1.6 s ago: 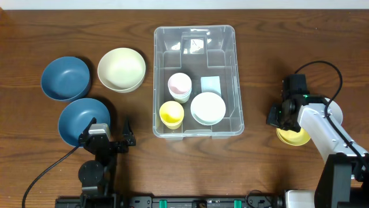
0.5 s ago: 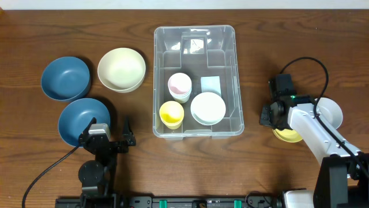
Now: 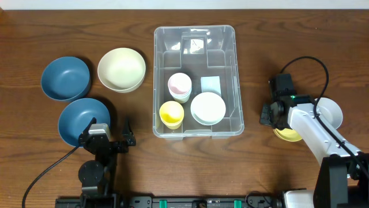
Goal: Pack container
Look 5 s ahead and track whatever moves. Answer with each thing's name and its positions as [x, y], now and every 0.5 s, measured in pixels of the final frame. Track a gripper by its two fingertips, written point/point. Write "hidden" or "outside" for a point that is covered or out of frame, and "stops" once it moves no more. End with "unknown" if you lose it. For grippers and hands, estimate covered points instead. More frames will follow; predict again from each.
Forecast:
small yellow bowl: [289, 125] [288, 124] [289, 124] [289, 124] [290, 125] [262, 111] [234, 96] [213, 86] [214, 98] [210, 104] [208, 109]
robot's right gripper: [273, 119]/[273, 119] [271, 118]/[276, 119] [269, 120]/[278, 121] [270, 121]/[276, 122] [274, 122]/[274, 122] [262, 83]/[262, 83] [213, 70]/[213, 70] [198, 100]/[198, 100] [197, 110]/[197, 110] [191, 116]/[203, 108] [206, 105]/[219, 98]

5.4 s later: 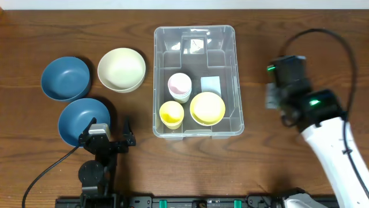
small light grey bowl: hidden hidden [323, 114] [318, 113] [312, 111] [286, 100] [245, 83] [220, 90] hidden [207, 107] [207, 107]
robot's right gripper: [282, 91]/[300, 93] [316, 99]/[333, 108] [303, 108]/[318, 114] [306, 109]/[310, 111] [299, 109]/[301, 110] [273, 88]/[274, 88] [222, 88]/[222, 87] [200, 103]/[200, 103] [193, 111]/[203, 104] [218, 87]/[232, 82] [276, 70]/[312, 74]

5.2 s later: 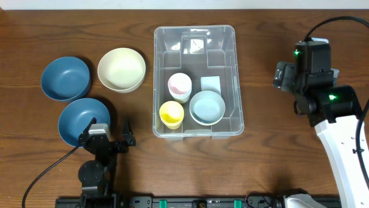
robot's left gripper: [96, 118]/[127, 116] [96, 118]/[127, 116] [96, 116]/[126, 114] [86, 112]/[118, 109] [77, 92]/[112, 90] [88, 104]/[119, 100] [95, 114]/[124, 108] [95, 112]/[122, 106] [96, 110]/[123, 104] [94, 118]/[121, 110] [100, 116]/[118, 111]

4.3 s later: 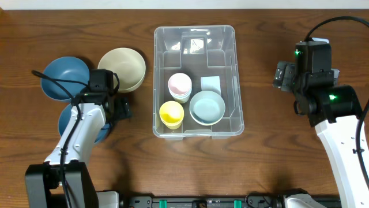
large dark blue bowl: [84, 122] [84, 122] [84, 122] [84, 122] [84, 122] [84, 122] [84, 122] [83, 120] [80, 108] [76, 97] [122, 72]
robot's left gripper: [95, 119]/[122, 112] [96, 116]/[120, 108] [104, 116]/[113, 113] [104, 115]/[113, 112] [104, 115]/[113, 113] [103, 115]/[114, 112] [103, 117]/[115, 114] [107, 117]/[111, 116] [106, 110]/[106, 110] [103, 93]/[103, 93] [132, 38]/[133, 38]

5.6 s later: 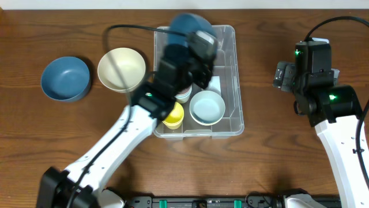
large dark blue bowl: [192, 38] [191, 33] [192, 27] [196, 24] [200, 48] [204, 65] stops
robot's left gripper: [217, 57]/[217, 58] [216, 56]/[217, 56] [216, 45]/[216, 45] [218, 48]/[219, 49] [216, 67]/[217, 67] [213, 61]/[219, 69] [173, 18]/[195, 33] [93, 45]/[124, 35] [100, 79]/[119, 60] [106, 86]/[123, 68] [110, 94]/[117, 86]

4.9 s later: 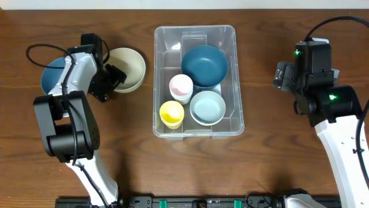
large cream bowl: [122, 70] [123, 68] [119, 42] [135, 34] [167, 48] [198, 61] [204, 64] stops
large dark blue bowl: [66, 79] [66, 79] [66, 79] [66, 79] [66, 79] [66, 79] [66, 79] [66, 79] [64, 80] [61, 82] [55, 78]
robot's left gripper: [108, 97]/[121, 83] [112, 89]/[113, 89] [95, 52]/[96, 51] [147, 33]/[147, 33] [184, 47]/[185, 47] [179, 51]/[194, 51] [147, 48]/[163, 45] [63, 71]/[84, 59] [71, 75]/[98, 69] [81, 84]/[94, 82] [84, 79]/[85, 79]

